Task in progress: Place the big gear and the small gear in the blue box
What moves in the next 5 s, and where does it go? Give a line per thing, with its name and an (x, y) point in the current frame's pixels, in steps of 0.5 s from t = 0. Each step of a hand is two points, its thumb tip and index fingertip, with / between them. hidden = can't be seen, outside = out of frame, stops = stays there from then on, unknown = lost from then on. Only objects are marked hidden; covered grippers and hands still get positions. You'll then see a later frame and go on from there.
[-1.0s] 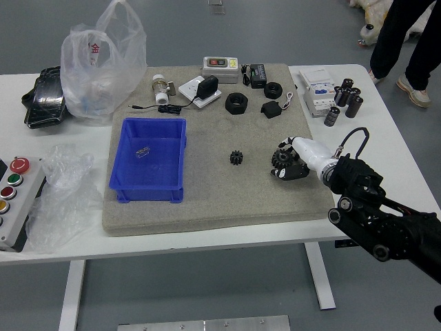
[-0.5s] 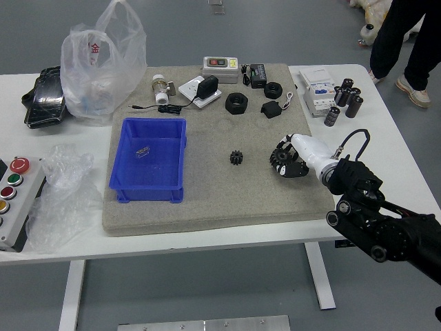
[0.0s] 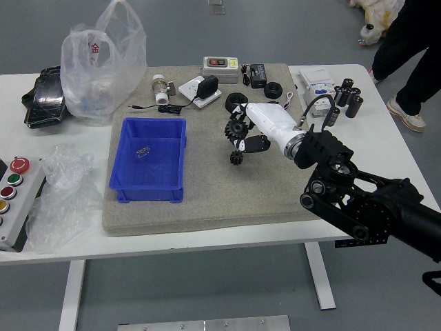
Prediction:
big black gear: (236, 130) (172, 140) (161, 159) (141, 184) (130, 183) (142, 185) (158, 188) (157, 188) (147, 186) stops
small black gear: (236, 158) hidden hidden hidden (236, 158) (236, 158) (236, 158) (236, 159) (223, 141) (154, 161) (156, 170)
white and black robot hand: (236, 141)/(231, 118) (174, 153)/(163, 128) (163, 172)/(151, 148) (162, 172)/(146, 142) (207, 136)/(199, 107) (227, 159)/(229, 126) (228, 168)/(232, 139) (235, 165)/(233, 151) (223, 148)/(218, 133) (156, 170)/(147, 153) (158, 179)/(148, 162)

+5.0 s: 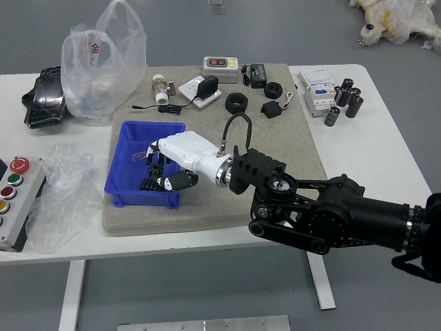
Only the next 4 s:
small black gear: (156, 170) (164, 183) (167, 188) stops
white and black robot hand: (158, 179)/(148, 162) (159, 174)/(146, 146) (183, 143)/(175, 114) (254, 105)/(249, 77) (357, 106)/(342, 82) (386, 87)/(369, 80) (387, 78)/(365, 76) (410, 71)/(384, 70) (435, 67)/(407, 64)

